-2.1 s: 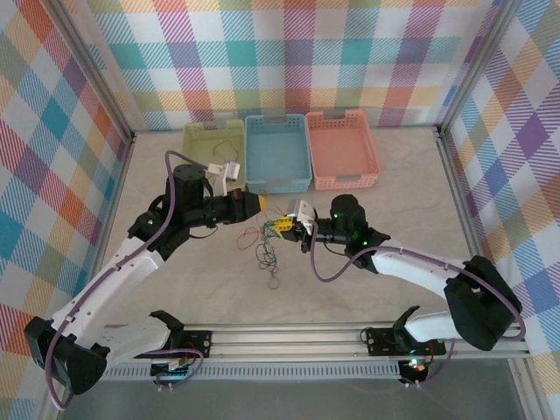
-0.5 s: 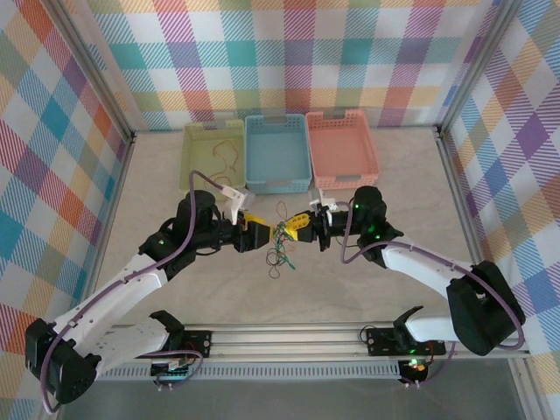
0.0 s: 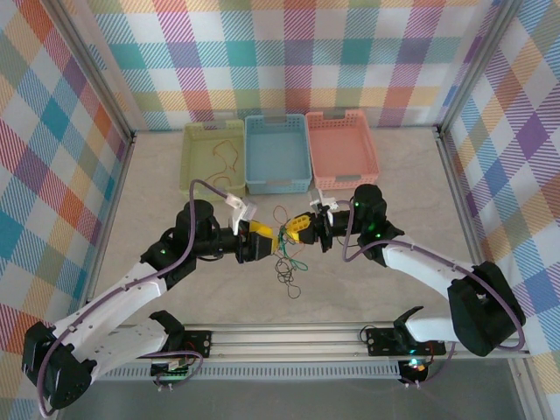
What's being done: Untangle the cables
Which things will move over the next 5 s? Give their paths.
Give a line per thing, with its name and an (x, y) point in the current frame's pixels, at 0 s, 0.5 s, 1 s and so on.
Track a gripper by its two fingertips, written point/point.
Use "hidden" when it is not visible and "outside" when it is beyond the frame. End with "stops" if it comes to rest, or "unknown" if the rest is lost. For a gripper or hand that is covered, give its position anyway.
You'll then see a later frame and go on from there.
orange cable: (284, 229) (287, 228) (287, 228) (287, 229) (287, 230) (284, 234) (282, 234) (283, 237) (284, 241) stops
green cable: (288, 247) (284, 241) (285, 243) (285, 244) (285, 244) (280, 243) (279, 244) (279, 244) (278, 246) stops
black cable: (286, 267) (276, 254) (278, 256) (278, 257) (279, 260) (274, 255) (274, 255) (274, 255) (273, 257) stops
robot's right gripper: (286, 228)/(286, 228) (288, 226)/(288, 225) (288, 227)/(288, 226) (288, 228)/(288, 227) (288, 227)/(288, 226) (295, 214)/(296, 214) (308, 206)/(309, 204) (295, 218)/(298, 204) (282, 223)/(286, 211) (274, 229)/(279, 218) (279, 223)/(281, 221)

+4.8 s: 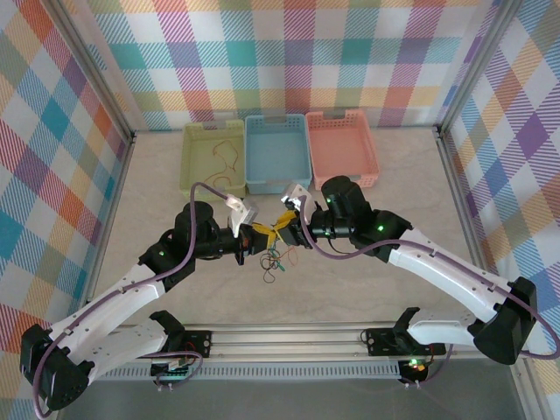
orange cable: (283, 244) (285, 241) (285, 239) (286, 241) (285, 244) (284, 240) (282, 232) (280, 230) (273, 232) (273, 238) (274, 243)
green cable: (275, 249) (275, 244) (277, 243) (276, 244) (276, 245) (275, 239) (272, 226) (279, 219) (283, 219) (285, 227) (287, 236)
black cable: (270, 259) (270, 254) (271, 253) (271, 254) (271, 254) (271, 252) (281, 243) (299, 237) (292, 234) (289, 241) (287, 248)
robot's left gripper: (274, 231)/(274, 232) (273, 231)/(273, 231) (271, 230)/(271, 231) (273, 231)/(273, 231) (273, 231)/(273, 231) (271, 227)/(271, 228) (259, 218)/(259, 218) (249, 217)/(250, 217) (229, 215)/(229, 215) (233, 213)/(234, 214) (254, 215)/(254, 215)
robot's right gripper: (277, 225)/(281, 219) (281, 221)/(281, 221) (316, 201)/(317, 200) (284, 224)/(291, 212) (285, 232)/(287, 227) (291, 231)/(292, 231) (317, 230)/(318, 230) (346, 211)/(346, 210) (358, 204)/(359, 204) (338, 213)/(347, 208) (308, 230)/(314, 217)

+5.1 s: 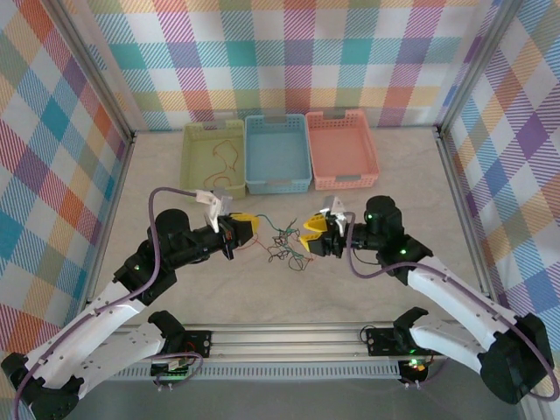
orange cable: (274, 244) (270, 242) (271, 236) (273, 232) (275, 227) (292, 236) (297, 243) (290, 244) (291, 240) stops
green cable: (287, 237) (285, 232) (283, 223) (283, 216) (287, 218) (297, 243) (298, 251) (295, 244) (295, 237) (295, 232) (290, 236)
black cable: (286, 249) (287, 246) (287, 237) (288, 230) (292, 228) (301, 243) (303, 252) (300, 250) (303, 247) (305, 247) (302, 253)
robot's left gripper: (255, 216)/(255, 216) (256, 212)/(256, 212) (258, 213)/(258, 213) (261, 216)/(261, 217) (263, 233)/(263, 233) (275, 254)/(275, 254) (273, 247)/(274, 247) (273, 239)/(273, 239) (273, 237)/(273, 237) (271, 251)/(271, 251) (274, 247)/(282, 253)
robot's right gripper: (301, 234)/(306, 222) (288, 234)/(293, 217) (291, 216)/(292, 212) (294, 205)/(294, 205) (303, 200)/(304, 200) (305, 196)/(305, 196) (307, 220)/(313, 214) (304, 233)/(311, 229) (305, 228)/(305, 227) (303, 209)/(304, 209) (297, 213)/(297, 212)

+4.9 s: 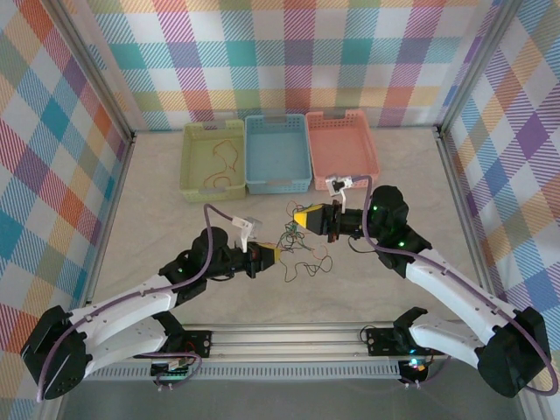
orange cable: (295, 238) (286, 240) (279, 243) (278, 246) (277, 248) (276, 246) (273, 249) (272, 251) (269, 255) (267, 258) (267, 251)
green cable: (291, 234) (288, 241) (286, 248) (285, 255) (287, 251) (292, 235) (296, 244) (291, 242) (288, 248) (286, 247) (284, 238)
black cable: (302, 253) (304, 252) (305, 253) (302, 259) (300, 252) (296, 235) (295, 243) (288, 244) (287, 250) (284, 251) (281, 239)
robot's left gripper: (279, 248)/(280, 249) (242, 232)/(262, 241) (242, 210)/(262, 225) (282, 214)/(292, 238) (291, 226)/(291, 226) (287, 213)/(287, 213) (287, 215)/(287, 215) (288, 216)/(288, 216) (287, 217)/(287, 217) stops
robot's right gripper: (297, 212)/(297, 212) (299, 223)/(300, 222) (300, 230)/(300, 230) (299, 239)/(298, 238) (300, 242)/(299, 234) (309, 239)/(311, 225) (299, 233)/(301, 222) (296, 226)/(300, 212) (292, 228)/(296, 213) (288, 235)/(289, 221) (290, 224)/(290, 223)

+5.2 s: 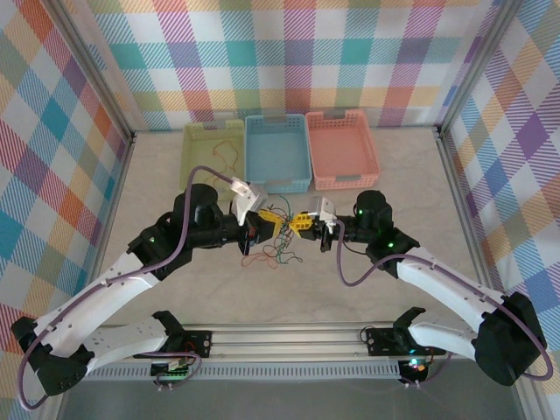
orange cable: (268, 247) (262, 254) (260, 261) (258, 266) (255, 263) (255, 262) (256, 262) (244, 251) (251, 256) (258, 261) (265, 266)
green cable: (284, 234) (283, 250) (297, 256) (293, 259) (293, 261) (297, 264) (299, 260) (271, 231) (275, 237) (279, 243) (283, 249)
black cable: (279, 233) (272, 261) (292, 259) (283, 267) (285, 270) (287, 272) (286, 270) (261, 235) (266, 240) (271, 245) (277, 249)
robot's left gripper: (280, 219)/(280, 219) (244, 190)/(244, 190) (231, 187)/(234, 188) (271, 216)/(287, 233) (270, 227)/(279, 239) (268, 219)/(268, 219) (267, 215)/(267, 215) (269, 212)/(270, 212) (273, 214)/(273, 215) (276, 217)/(276, 217) (280, 217)/(280, 218)
robot's right gripper: (291, 221)/(292, 220) (289, 241)/(289, 240) (301, 245)/(301, 244) (295, 248)/(295, 247) (296, 249)/(296, 248) (296, 252)/(296, 252) (297, 248)/(297, 247) (294, 243)/(298, 219) (282, 212)/(287, 198) (283, 207)/(288, 199) (282, 210)/(287, 205)

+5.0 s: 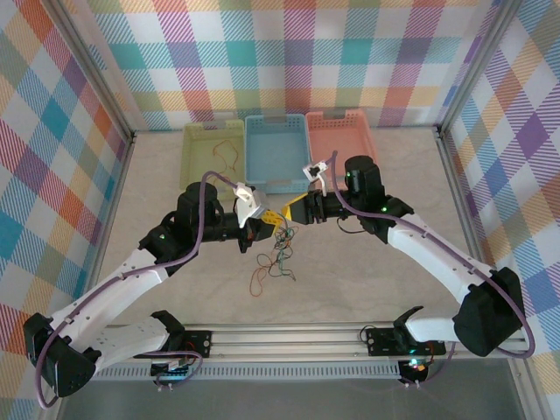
orange cable: (265, 266) (266, 268) (266, 269) (262, 264) (251, 258) (238, 265) (230, 271) (242, 272) (248, 270) (245, 264) (242, 260)
green cable: (283, 249) (279, 253) (276, 255) (284, 239) (295, 210) (270, 223) (252, 235) (266, 248) (275, 255) stops
black cable: (277, 249) (278, 254) (278, 255) (274, 244) (271, 237) (251, 238) (238, 240) (253, 240) (265, 242) (274, 246) (281, 250)
robot's left gripper: (280, 217)/(280, 218) (282, 219)/(282, 220) (282, 219)/(283, 220) (269, 220)/(269, 221) (236, 219)/(236, 219) (198, 220)/(198, 220) (237, 211)/(237, 211) (258, 211)/(258, 211) (259, 211)/(259, 211) (243, 209)/(243, 209) (238, 222)/(238, 222)
robot's right gripper: (282, 210)/(287, 205) (282, 217)/(286, 214) (282, 224)/(284, 223) (305, 202)/(306, 202) (368, 184)/(368, 184) (424, 183)/(424, 184) (327, 203)/(334, 197) (274, 244)/(279, 226) (264, 230)/(266, 221) (267, 223)/(267, 223) (282, 222)/(282, 221)

